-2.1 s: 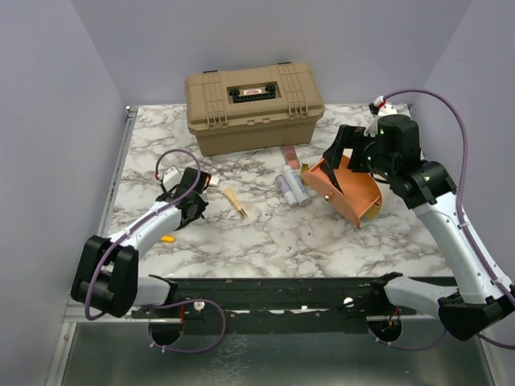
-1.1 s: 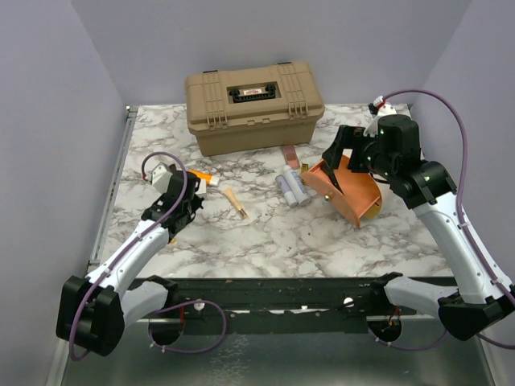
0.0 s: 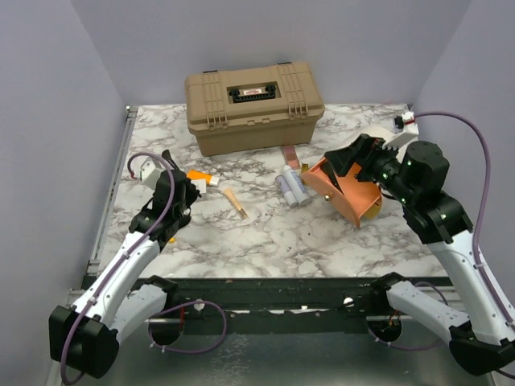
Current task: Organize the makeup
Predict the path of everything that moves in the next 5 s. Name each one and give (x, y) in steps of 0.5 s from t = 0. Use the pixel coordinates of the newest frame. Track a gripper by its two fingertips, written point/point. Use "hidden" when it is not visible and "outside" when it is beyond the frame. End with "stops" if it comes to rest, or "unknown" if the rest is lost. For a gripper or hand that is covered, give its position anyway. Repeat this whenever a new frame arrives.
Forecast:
slim black makeup brush: (179, 175) (179, 164) (208, 146) (254, 150) (281, 153) (295, 156) (295, 155) (295, 154) (294, 154) (294, 154) hidden
robot's left gripper: (192, 186)/(192, 185) (190, 178)/(191, 177) (220, 164)/(220, 163) (259, 166)/(259, 166) (291, 175)/(291, 175) (295, 176)/(296, 176) (295, 175)/(296, 175) (296, 174)/(296, 174) (295, 174)/(297, 174) (282, 169)/(299, 174) (254, 167)/(277, 169)
robot's right gripper: (328, 151)/(353, 153) (324, 145)/(348, 147) (310, 150)/(331, 149) (299, 154)/(311, 155) (294, 153)/(303, 154) (295, 155)/(298, 156) (293, 157)/(298, 158) (293, 158)/(297, 159) (295, 158)/(295, 158) (300, 161)/(301, 161) (309, 157)/(309, 157)

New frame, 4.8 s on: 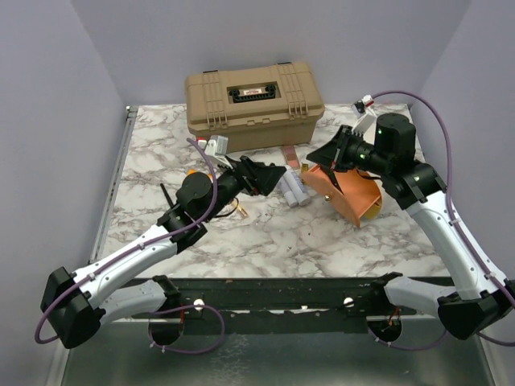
slim black makeup brush: hidden hidden hidden hidden hidden (239, 168) (237, 170) (247, 183) (254, 173) (279, 156) (301, 150)
robot's left gripper: (264, 163)/(285, 167) (229, 165)/(256, 164) (222, 170)/(244, 176) (222, 172)/(238, 177) (227, 173)/(238, 176) (231, 179)/(235, 179) (232, 183)/(235, 184) (240, 194)/(240, 194) (249, 187)/(249, 187) (269, 172)/(269, 172) (297, 169)/(297, 169)

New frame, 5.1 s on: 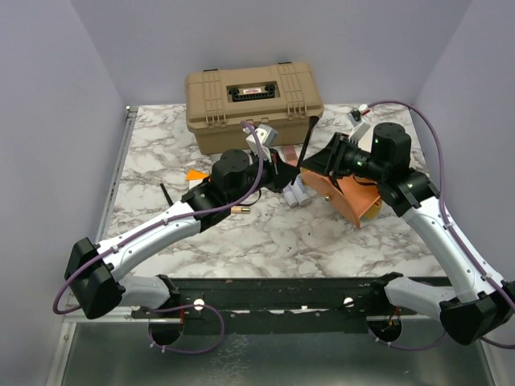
slim black makeup brush: (305, 149) (310, 150) (315, 150) (329, 143) (344, 146) (353, 165) (353, 171) (352, 177) (341, 183) stops
robot's left gripper: (299, 170)/(299, 170) (305, 171)/(305, 171) (309, 173)/(309, 173) (298, 165)/(315, 175) (287, 162)/(308, 172) (283, 165)/(306, 175) (276, 165)/(301, 173) (272, 161)/(297, 169) (245, 161)/(275, 163) (170, 173)/(194, 158) (151, 208)/(169, 193)
robot's right gripper: (301, 163)/(307, 163) (303, 159)/(306, 159) (304, 158)/(306, 158) (310, 154)/(312, 154) (338, 155)/(341, 155) (353, 175)/(357, 175) (353, 180)/(356, 179) (350, 185)/(356, 185) (349, 178)/(362, 176) (341, 158)/(362, 155) (332, 158)/(352, 156)

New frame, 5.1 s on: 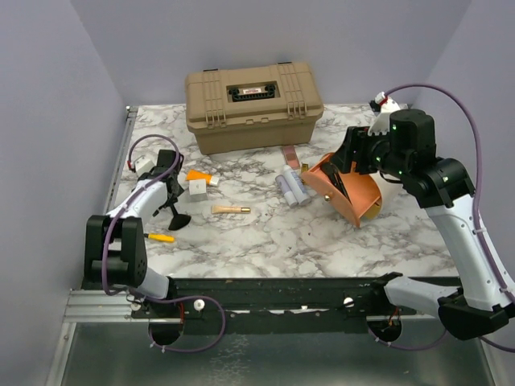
large black fan brush: (173, 207) (173, 207) (175, 207) (177, 207) (192, 185) (240, 167) (278, 169) (298, 179) (295, 186) (306, 179) (322, 170)
robot's left gripper: (154, 209)/(170, 196) (165, 207)/(175, 200) (171, 203)/(172, 202) (170, 205)/(172, 204) (187, 174)/(189, 173) (236, 154)/(237, 154) (280, 163)/(281, 164) (302, 172)/(303, 172) (295, 177)/(298, 179) (271, 169)/(293, 177) (228, 146)/(259, 149)
robot's right gripper: (331, 158)/(351, 156) (329, 159)/(349, 157) (329, 160)/(349, 158) (326, 162)/(350, 160) (324, 162)/(348, 161) (317, 159)/(337, 159) (306, 157)/(316, 157) (297, 161)/(301, 161) (296, 169)/(297, 169) (302, 166)/(303, 167) (338, 139)/(340, 138)

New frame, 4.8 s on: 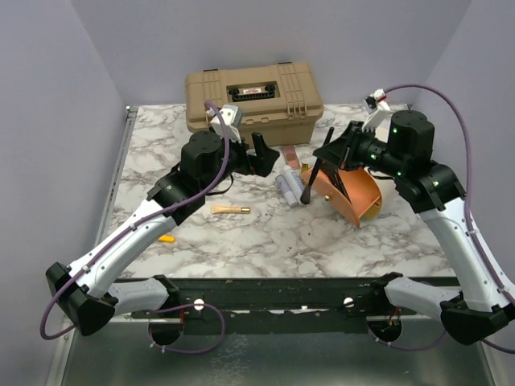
large black fan brush: (315, 169) (333, 172) (350, 176) (357, 178) (349, 184) (348, 185) (351, 182) (355, 177) (357, 174) (355, 171) (355, 169)
robot's left gripper: (249, 146)/(278, 152) (223, 159)/(254, 162) (228, 171)/(257, 173) (234, 173)/(262, 175) (243, 172)/(270, 176) (260, 170)/(285, 175) (265, 173)/(288, 178) (264, 173)/(287, 179) (263, 176)/(286, 182) (271, 179)/(293, 186) (295, 179)/(315, 186)
robot's right gripper: (318, 151)/(319, 151) (351, 144)/(354, 143) (355, 157)/(358, 157) (353, 162)/(356, 161) (351, 167)/(362, 163) (346, 163)/(356, 161) (325, 167)/(334, 165) (327, 169)/(338, 166) (334, 160)/(345, 157) (336, 167)/(347, 162) (340, 147)/(355, 143)

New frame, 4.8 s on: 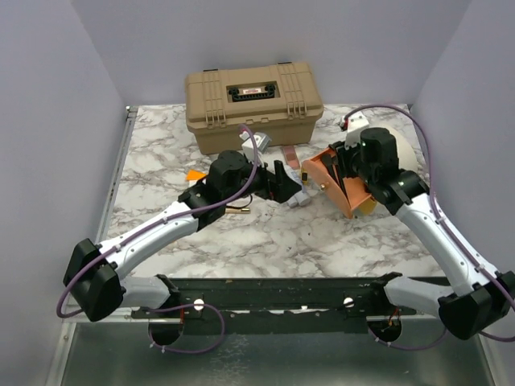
robot's left gripper: (281, 179)/(301, 187) (305, 185)/(324, 191) (312, 180)/(330, 184) (311, 182)/(328, 186) (312, 184)/(329, 187) (312, 183)/(329, 187) (313, 183)/(330, 186) (316, 184)/(330, 186) (315, 186)/(327, 190) (321, 187)/(332, 192) (328, 184)/(339, 188)
robot's right gripper: (340, 159)/(353, 153) (330, 135)/(343, 133) (319, 143)/(331, 140) (321, 143)/(328, 141) (325, 144)/(333, 140) (324, 146)/(329, 144) (328, 152)/(332, 151) (343, 136)/(352, 135) (369, 128)/(383, 131) (393, 116)/(411, 125) (391, 121)/(407, 129)

